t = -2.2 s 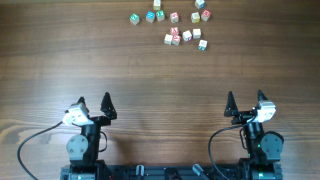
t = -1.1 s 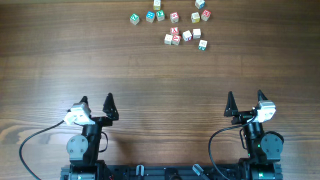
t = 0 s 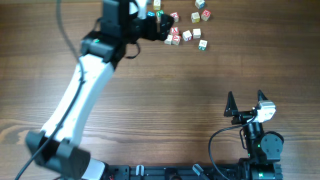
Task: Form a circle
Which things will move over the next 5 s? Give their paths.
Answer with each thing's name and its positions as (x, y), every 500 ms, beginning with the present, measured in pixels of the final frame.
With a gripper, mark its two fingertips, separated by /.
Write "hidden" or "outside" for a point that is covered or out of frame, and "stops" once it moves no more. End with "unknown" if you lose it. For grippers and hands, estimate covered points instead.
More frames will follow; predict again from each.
red letter A block: (174, 31) hidden hidden hidden hidden hidden hidden hidden hidden hidden (218, 76)
robot's left gripper: (151, 10)/(176, 17) (167, 9)/(189, 14) (168, 22)/(188, 27) (173, 27)/(180, 28) (154, 2)/(160, 3) (193, 60)/(197, 62) (202, 79)/(205, 81) (211, 70)/(215, 72) (215, 70)/(220, 72) (217, 70)/(226, 74) (211, 58)/(224, 63)

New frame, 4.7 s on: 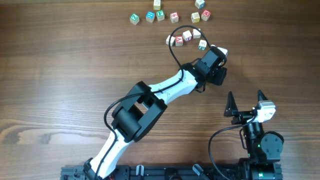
white letter block: (187, 35) hidden (187, 35) (187, 35) (187, 35) hidden hidden hidden (181, 51) (204, 62) (208, 75)
robot's left gripper: (217, 69)/(227, 74) (178, 33)/(196, 35) (161, 16)/(186, 20) (169, 13)/(192, 17) (174, 23)/(189, 38) (178, 26)/(191, 41) (183, 27)/(186, 31) outside/(184, 3) (171, 49)/(175, 51) (203, 64)/(206, 67) (204, 71)/(208, 73)
robot's right gripper: (231, 93)/(257, 91) (231, 93)/(257, 91) (231, 92)/(257, 91) (225, 93)/(242, 96) (216, 102)/(232, 110) (216, 102)/(231, 111) (216, 102)/(231, 111) (216, 102)/(230, 111) (231, 79)/(251, 86) (267, 67)/(297, 79) (284, 63)/(307, 85)

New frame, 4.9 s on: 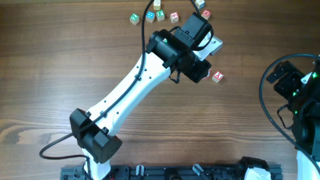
white letter block: (206, 73) (218, 80) hidden hidden hidden hidden hidden hidden hidden hidden (207, 79)
robot's left gripper: (203, 69)/(206, 72) (215, 79)/(219, 81) (214, 90)/(217, 92) (202, 76)/(205, 78) (203, 79)/(206, 81) (206, 76)/(209, 78) (207, 76)/(210, 77) (210, 75)/(213, 76) (206, 77)/(211, 80) (194, 70)/(215, 80) (111, 38)/(139, 35)
robot's right gripper: (280, 64)/(305, 84) (302, 69)/(316, 95) (297, 69)/(311, 95) (297, 69)/(311, 95) (297, 69)/(310, 95) (297, 69)/(310, 95) (297, 69)/(310, 95) (297, 69)/(310, 95) (297, 69)/(310, 95) (298, 68)/(311, 94) (225, 34)/(245, 46)

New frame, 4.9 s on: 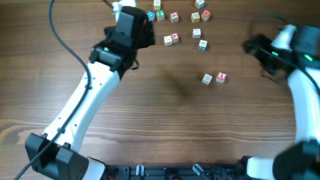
robot's left gripper: (118, 29)/(147, 26) (109, 43)/(137, 41) stops
robot's right gripper: (241, 43)/(259, 58) (195, 18)/(215, 23) (179, 10)/(199, 12) (181, 15)/(197, 17) (192, 14)/(197, 15) outside (249, 62)/(258, 64) (214, 92)/(219, 94) (213, 94)/(218, 97) (210, 92)/(218, 96) (207, 91)/(214, 94)

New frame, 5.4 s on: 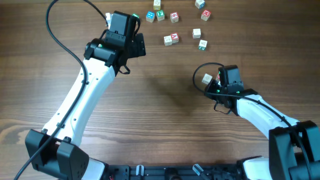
robot's right gripper: (207, 89)/(213, 92) (206, 87)/(217, 92) (204, 87)/(215, 93) (204, 87)/(215, 92) (206, 92)/(218, 99) (212, 62)/(234, 72) (219, 68)/(237, 77) (217, 71)/(229, 75) (220, 74)/(226, 76) (221, 76)/(226, 80) (221, 76)/(225, 80)

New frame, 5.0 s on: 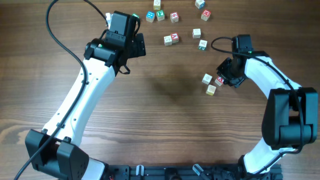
robot's right gripper: (221, 76)/(225, 80) (218, 75)/(222, 80) (218, 73)/(224, 80) (219, 70)/(230, 83) (230, 70)/(230, 71) (224, 72)/(225, 72) (224, 74)/(224, 74) stops

